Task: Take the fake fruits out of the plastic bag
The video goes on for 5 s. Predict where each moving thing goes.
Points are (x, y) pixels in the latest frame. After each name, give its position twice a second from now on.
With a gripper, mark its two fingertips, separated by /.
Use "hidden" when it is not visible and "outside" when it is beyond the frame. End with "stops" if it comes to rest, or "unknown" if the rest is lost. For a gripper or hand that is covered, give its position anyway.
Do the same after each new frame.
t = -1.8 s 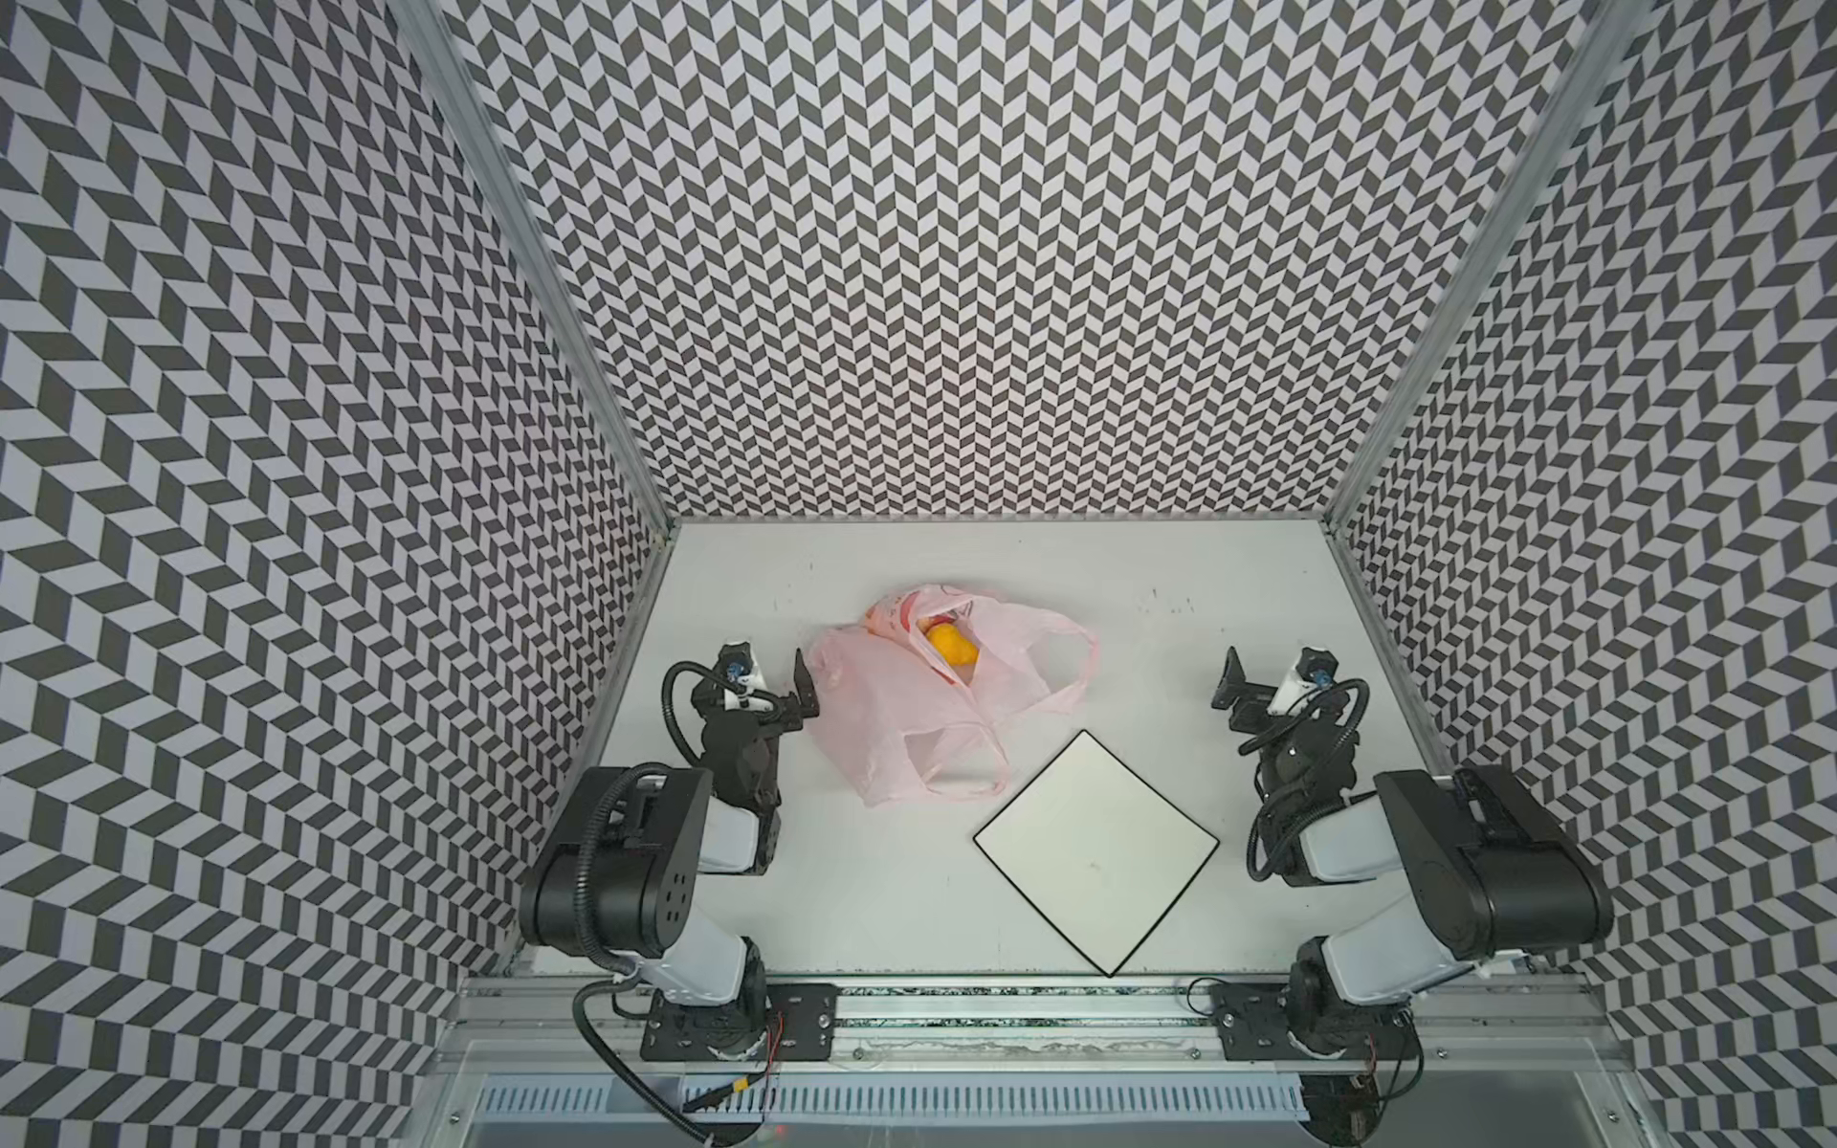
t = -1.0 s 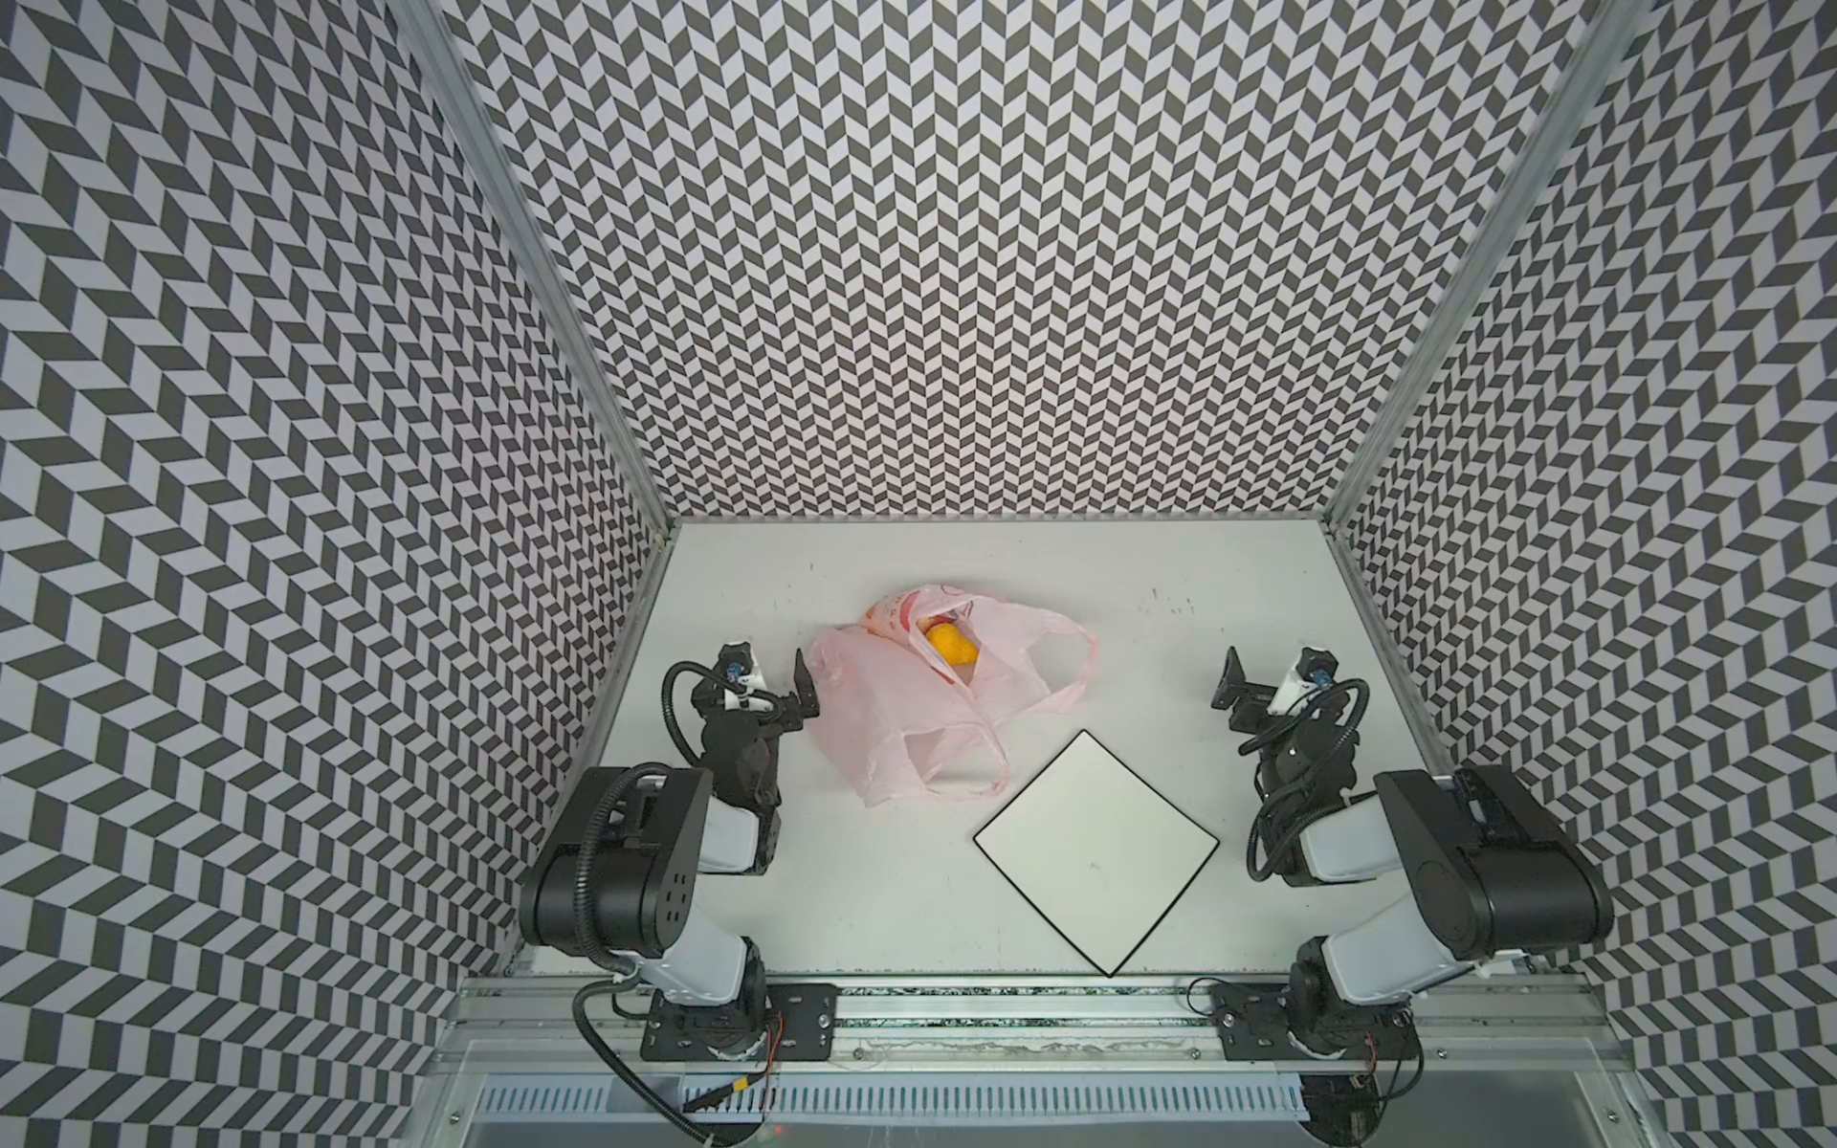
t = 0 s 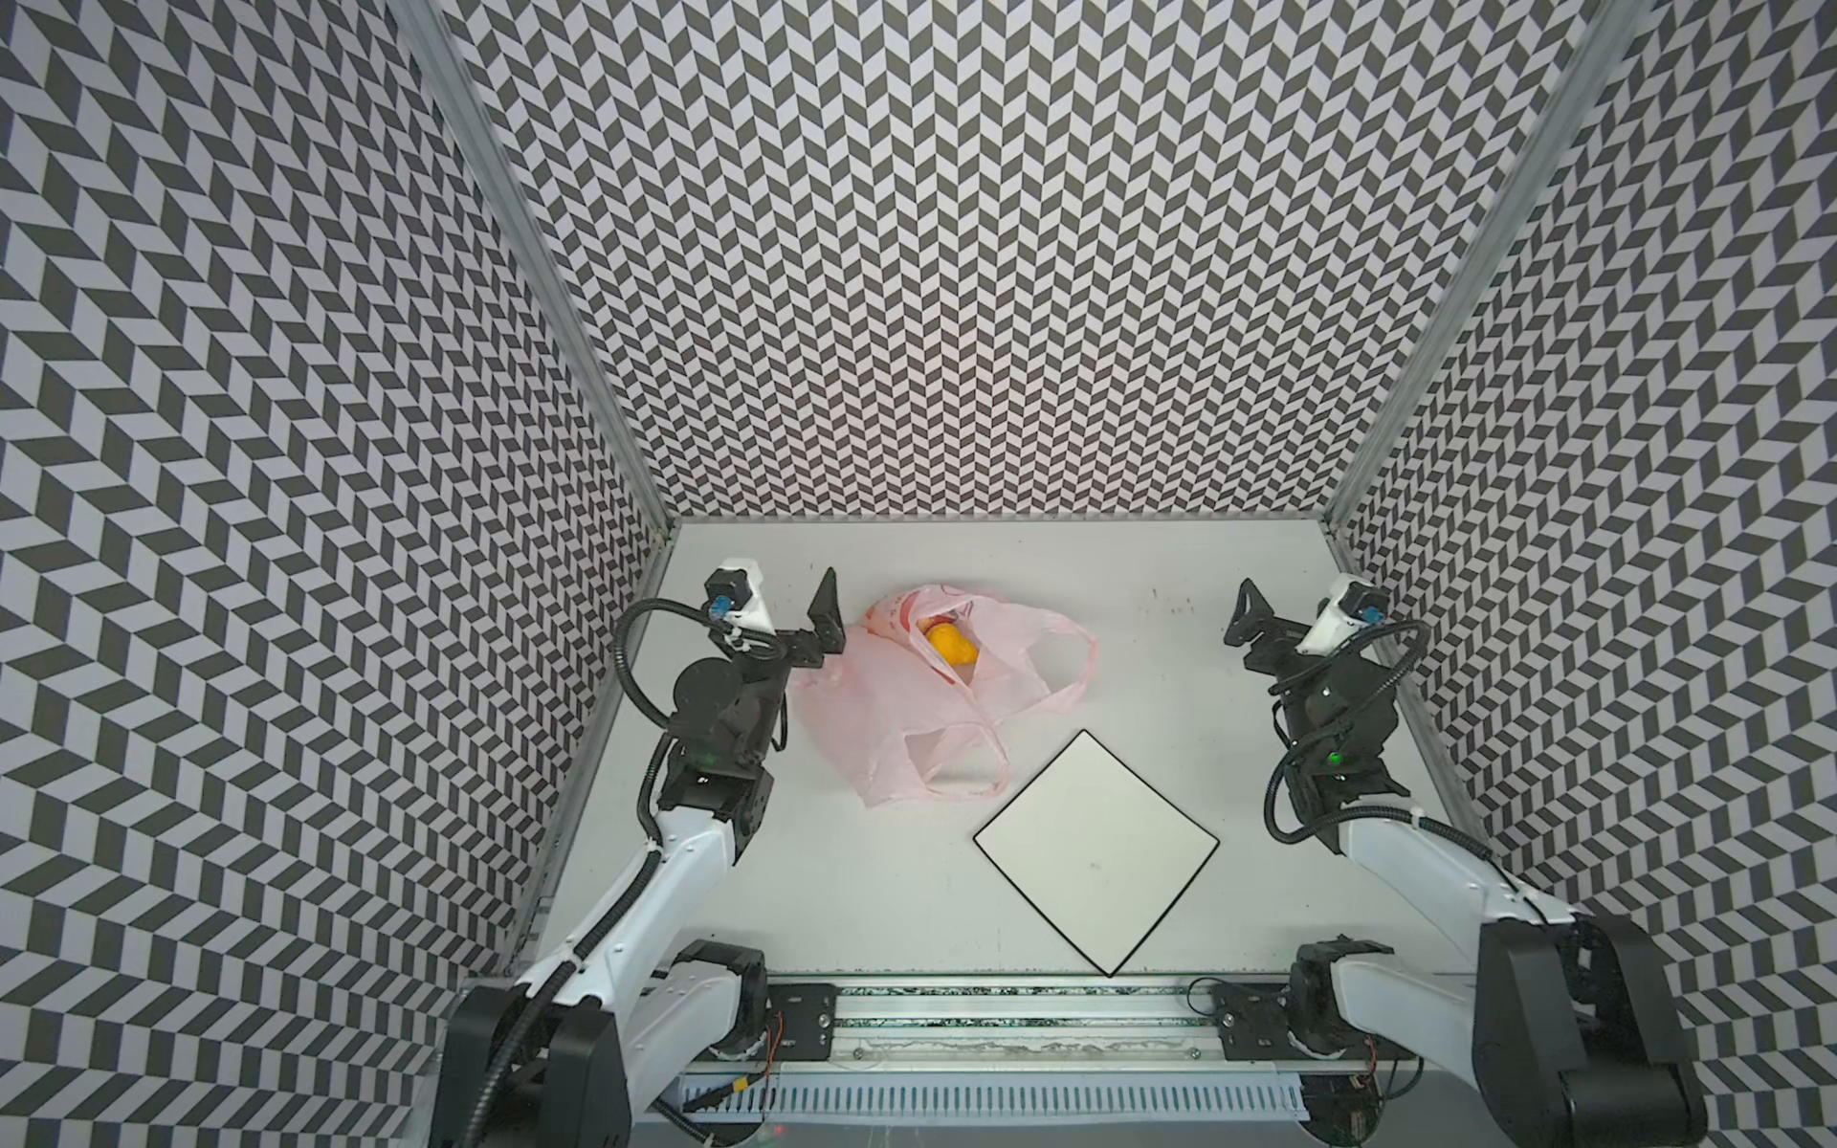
left gripper: (746, 568)/(832, 568) (879, 683)/(936, 699) (983, 769)/(1015, 796) (975, 740)/(995, 757) (967, 712)/(976, 717) (931, 725)/(940, 730) (896, 738)/(904, 743) (908, 761)/(916, 767) stops
right gripper: (1246, 580)/(1340, 580) (1223, 604)/(1307, 608) (1204, 622)/(1277, 631) (1196, 620)/(1261, 627) (1188, 617)/(1246, 623) (1078, 660)/(1122, 647) (967, 703)/(999, 672) (956, 689)/(978, 651) (947, 666)/(966, 628) stops

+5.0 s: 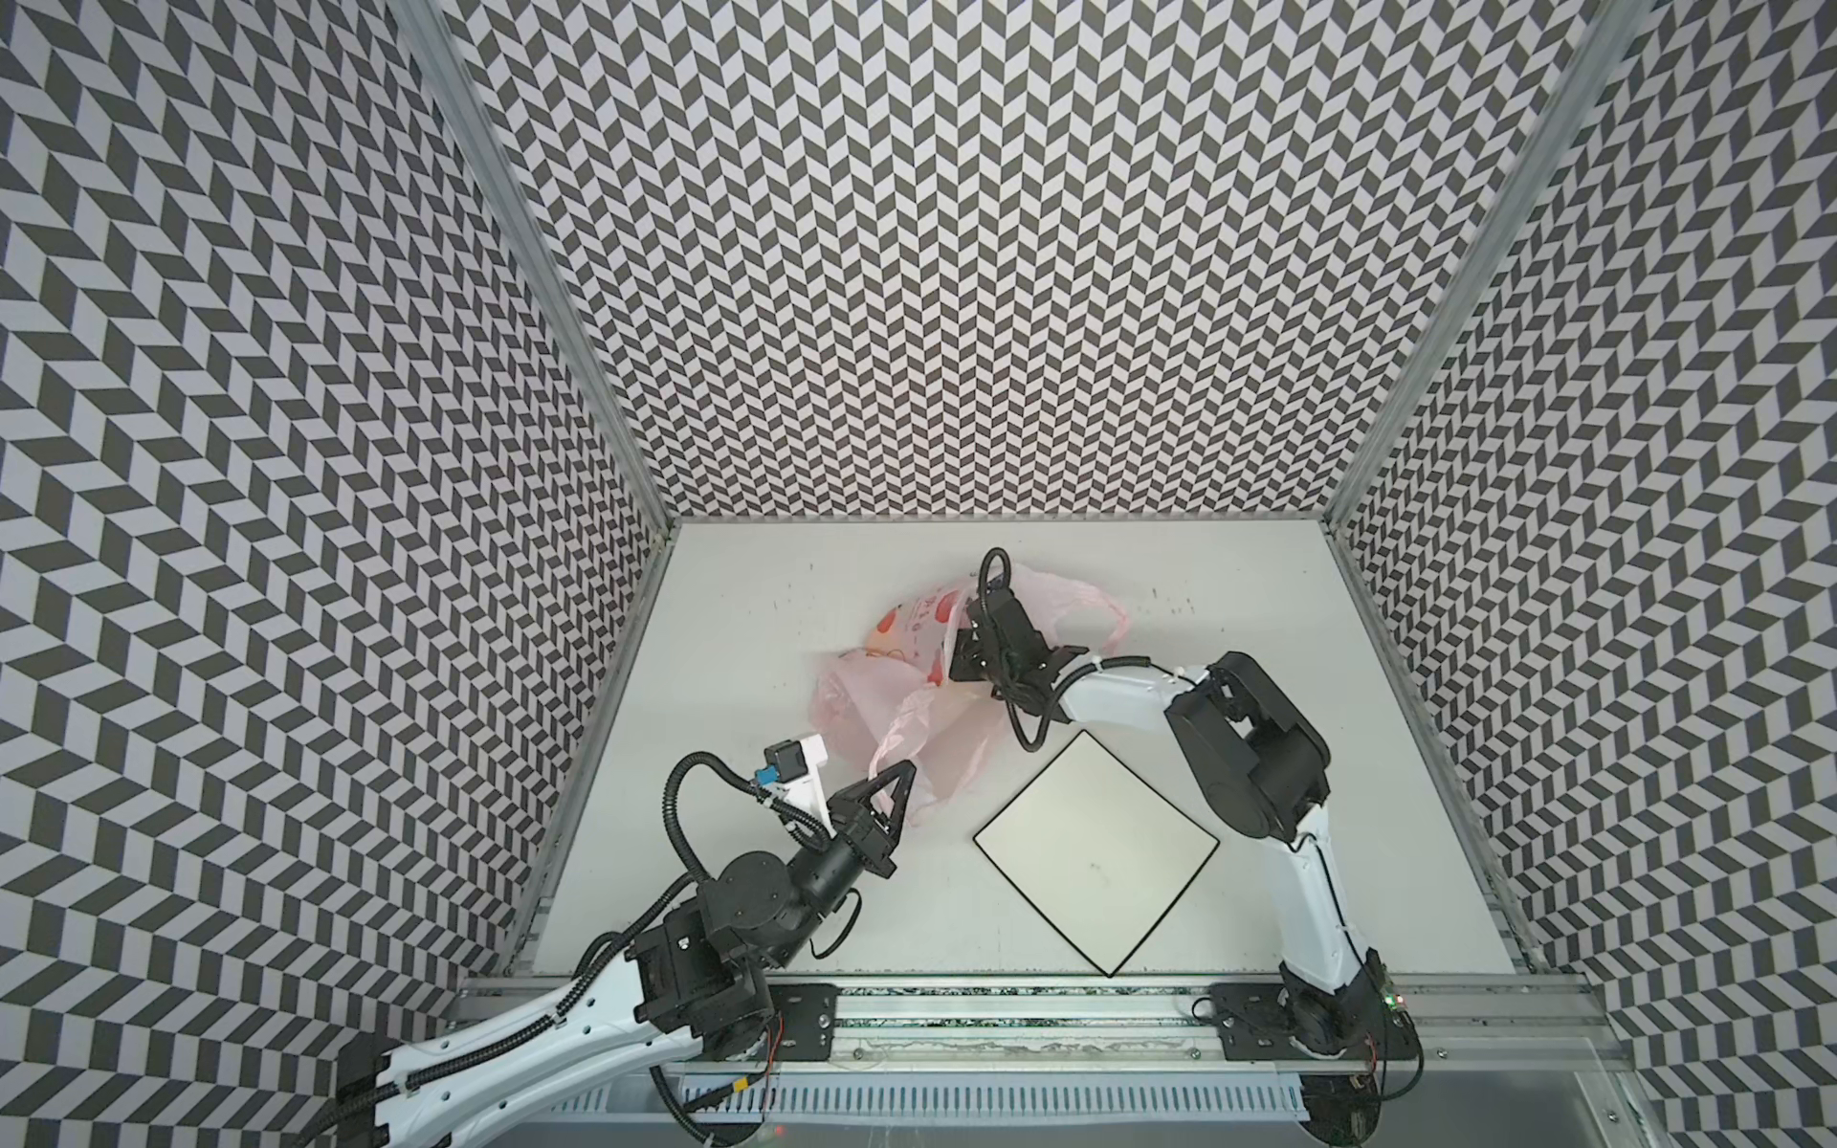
round yellow lemon: hidden hidden (1059, 806) hidden hidden hidden (1102, 835) stops
right gripper: (950, 669)/(973, 631) (985, 727)/(1016, 696) (1019, 786)/(1059, 761) (1052, 811)/(1094, 792) (1058, 805)/(1105, 790) (1045, 762)/(1095, 742) (971, 716)/(1010, 692) (900, 726)/(923, 693) (890, 716)/(906, 684) (883, 705)/(897, 678) (895, 717)/(916, 689)

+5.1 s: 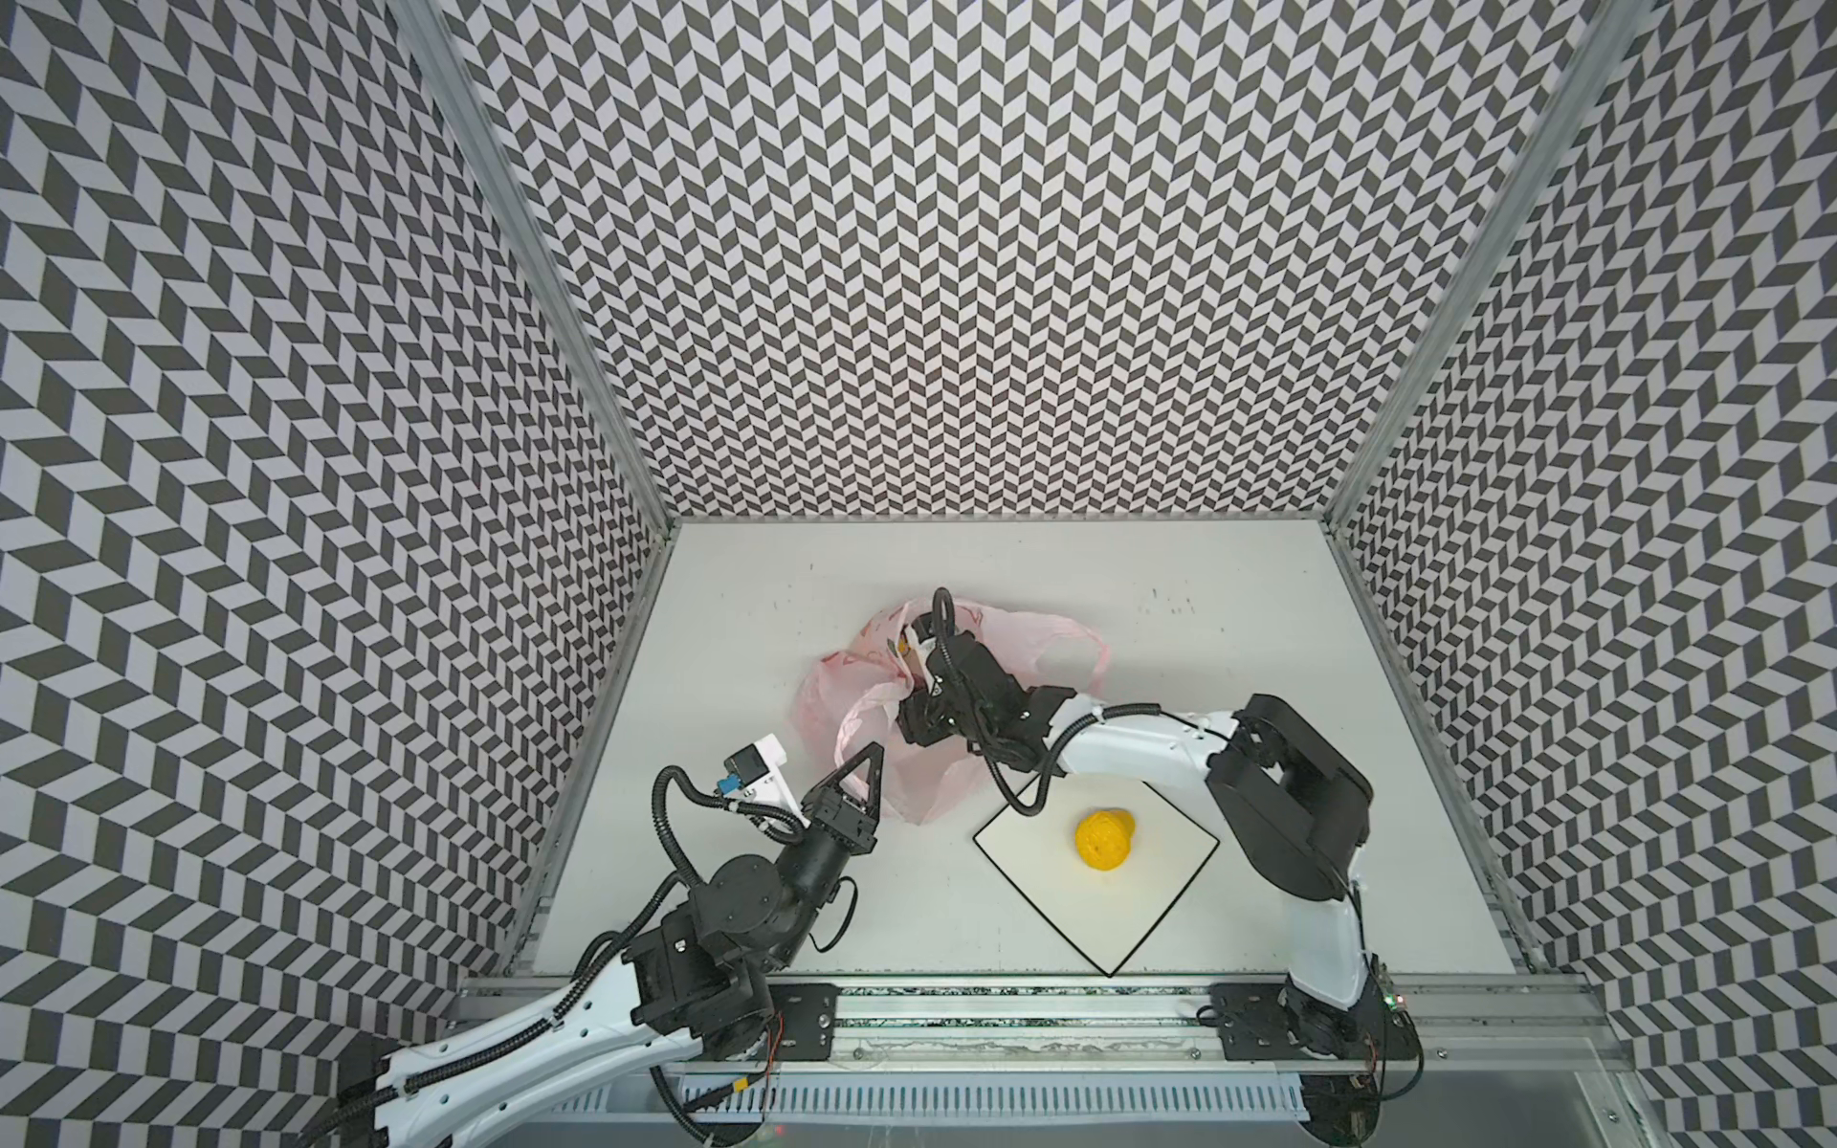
red and yellow strawberry: hidden (965, 723) (1040, 785) (1045, 815) (1055, 827) stops
right gripper: (898, 720)/(921, 692) (945, 738)/(980, 711) (1022, 799)/(1059, 767) (1026, 825)/(1061, 795) (1019, 821)/(1057, 793) (970, 773)/(1009, 749) (909, 729)/(934, 700) (901, 712)/(916, 680) (894, 707)/(909, 684) (906, 709)/(923, 686) (947, 736)/(978, 721)

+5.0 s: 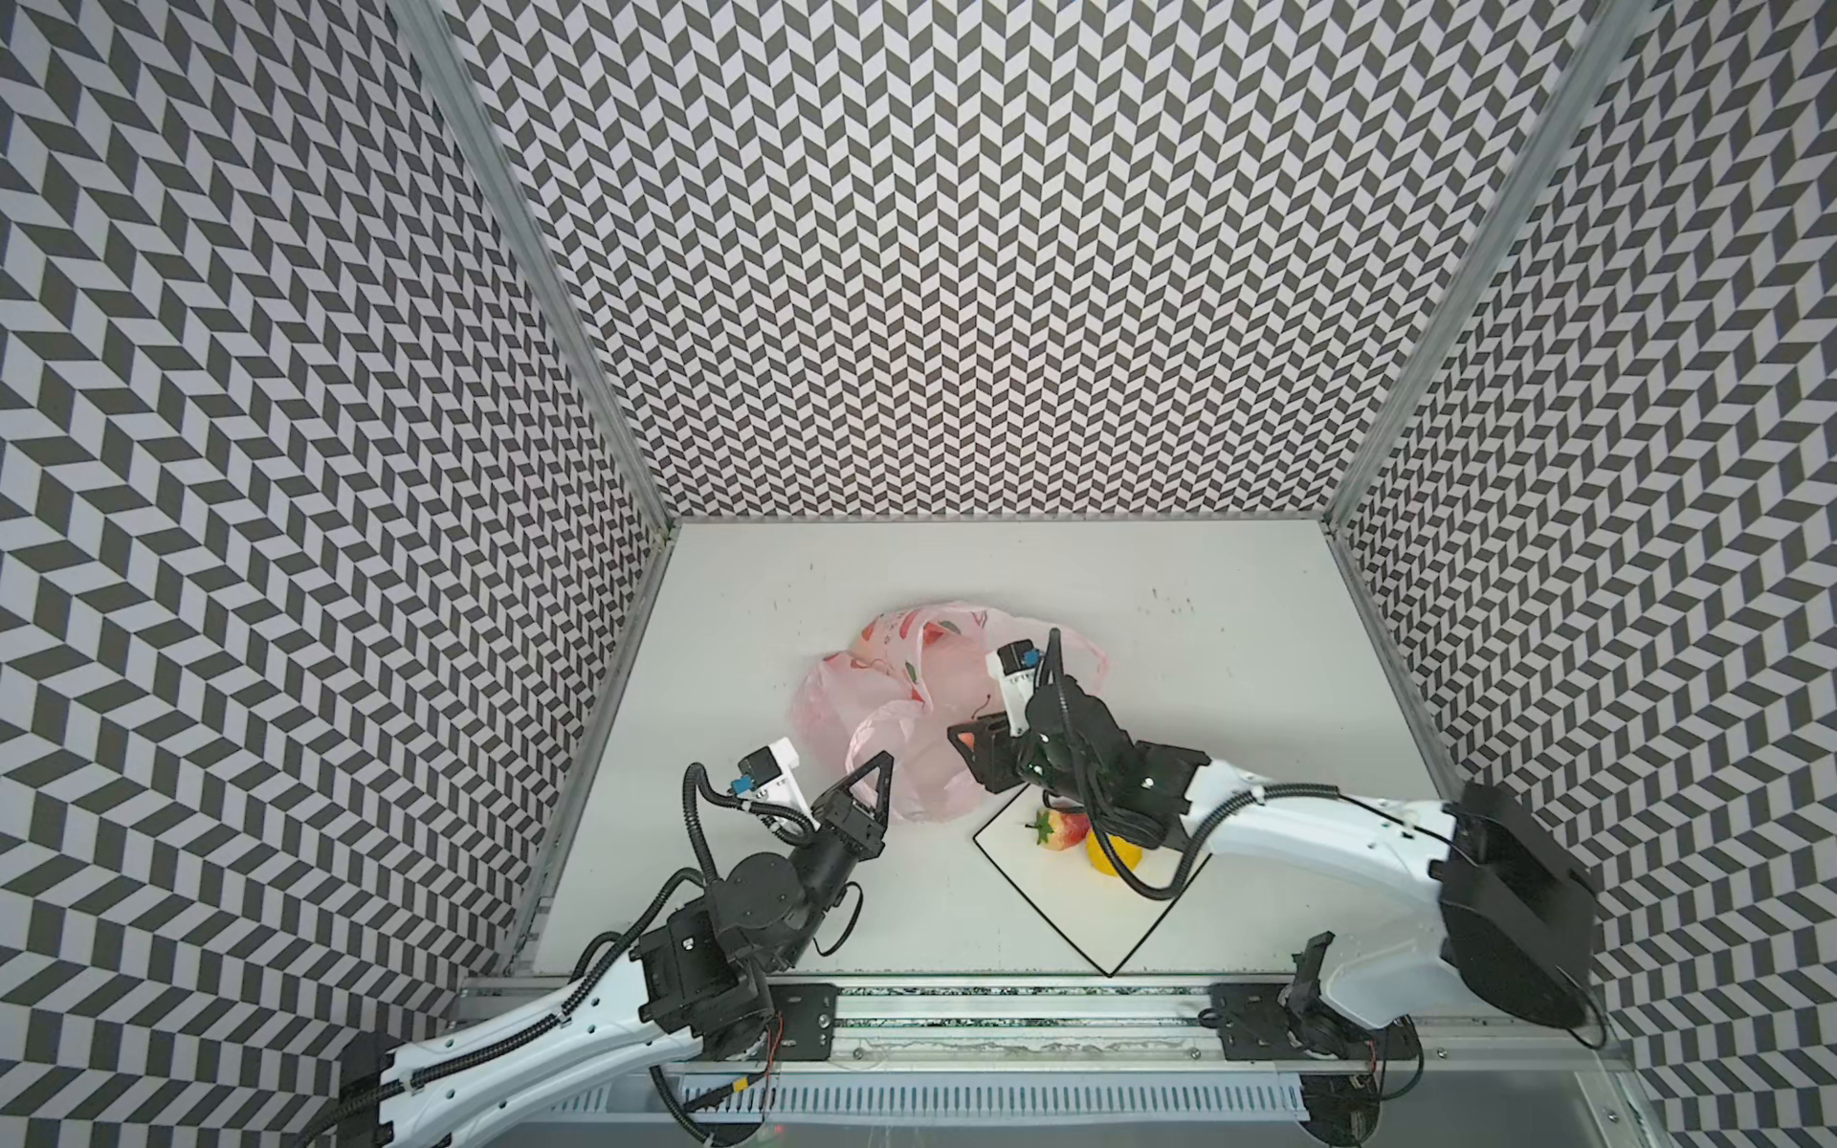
pink plastic bag: (936, 703) (939, 703) (939, 703) (939, 703) (939, 703) (931, 697) (920, 687) (909, 681) (900, 690) stops
small red peach: (970, 740) (1051, 893) (1085, 872) stops
right gripper: (950, 738)/(982, 723) (1039, 898)/(1056, 872) (1071, 887)/(1094, 864) (999, 790)/(1032, 770) (926, 731)/(950, 700) (893, 709)/(912, 666) (888, 694)/(902, 651) stops

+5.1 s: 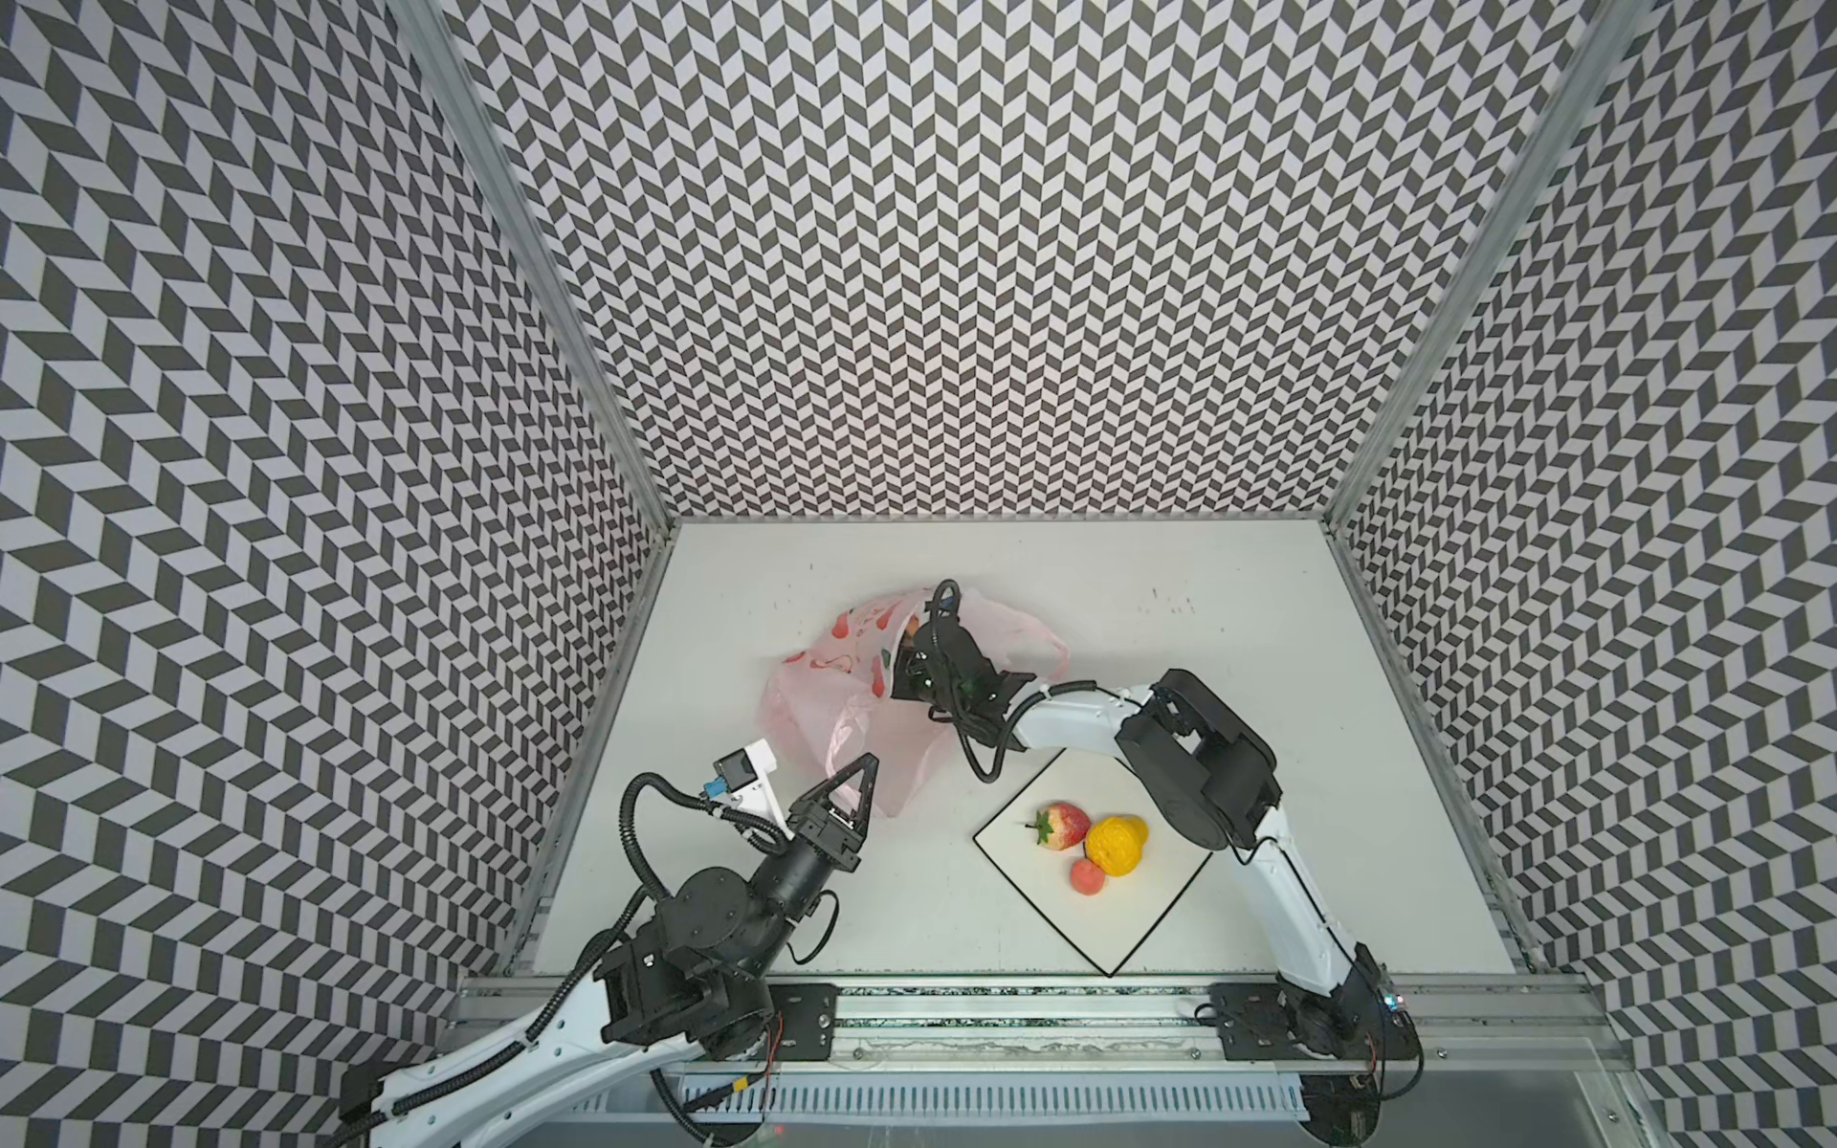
orange-yellow oval fruit: hidden (887, 640) (886, 642) (896, 656) (911, 681) (981, 713) (1075, 745) (1088, 766) (1095, 787) stops
right gripper: (890, 689)/(904, 646) (875, 687)/(896, 638) (869, 687)/(892, 636) (878, 690)/(903, 647) (893, 699)/(927, 668) (959, 724)/(999, 699) (1050, 751)/(1095, 730) (1062, 772)/(1106, 755) (1054, 735)/(1105, 720) (947, 695)/(1002, 686) (887, 674)/(930, 657)

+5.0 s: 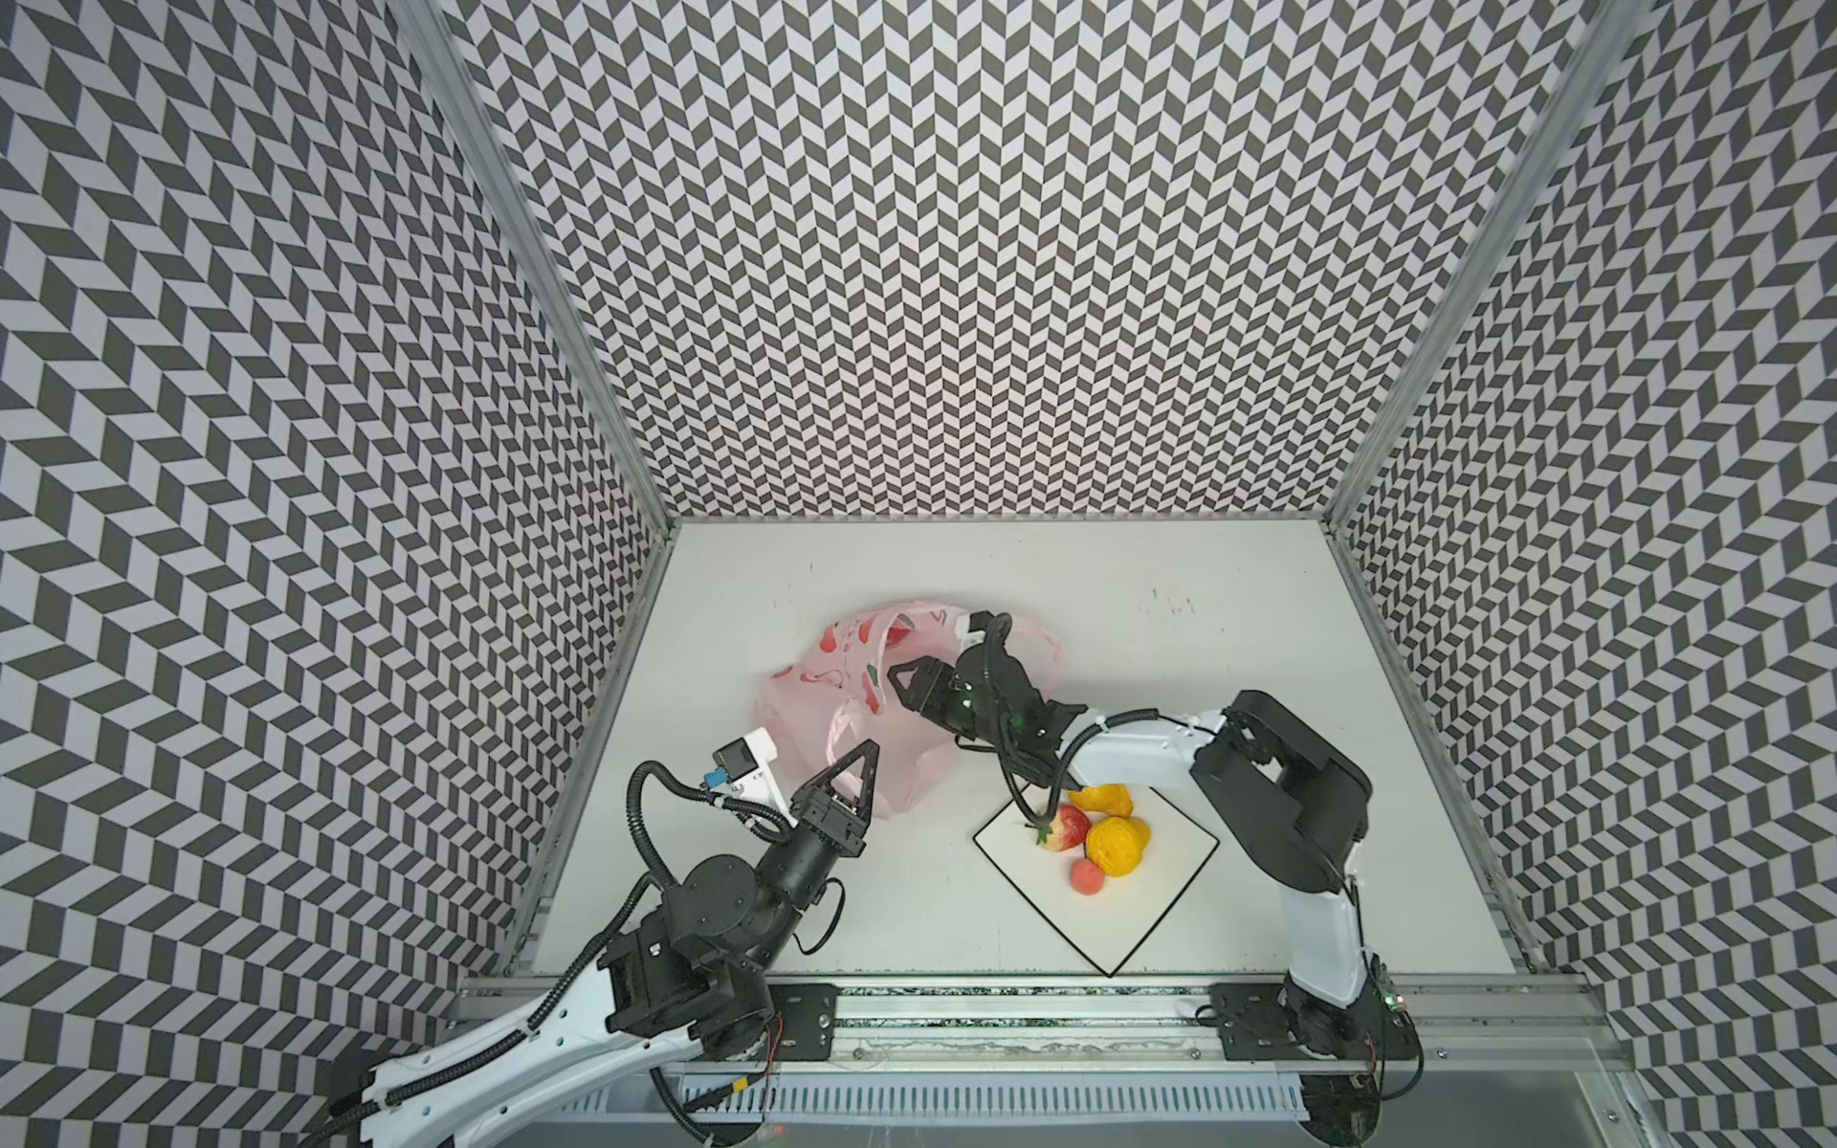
pink plastic bag: (893, 697) (884, 689) (867, 692) (913, 709) (950, 724) (950, 726) (951, 722) (956, 709) (947, 703) (950, 729) (947, 726)
left gripper: (870, 740)/(878, 746) (893, 740)/(901, 746) (917, 744)/(926, 749) (894, 745)/(904, 751) (871, 746)/(887, 751) (864, 733)/(896, 742) (896, 700)/(918, 729) (896, 712)/(904, 729) (901, 669)/(910, 677) (873, 726)/(878, 735) (876, 726)/(881, 735)
right gripper: (887, 674)/(930, 657) (878, 680)/(901, 640) (880, 662)/(897, 619) (932, 674)/(947, 629) (972, 684)/(987, 638) (969, 689)/(983, 643) (964, 685)/(977, 641) (950, 672)/(970, 634) (987, 683)/(1002, 663) (967, 700)/(984, 663) (956, 712)/(973, 674)

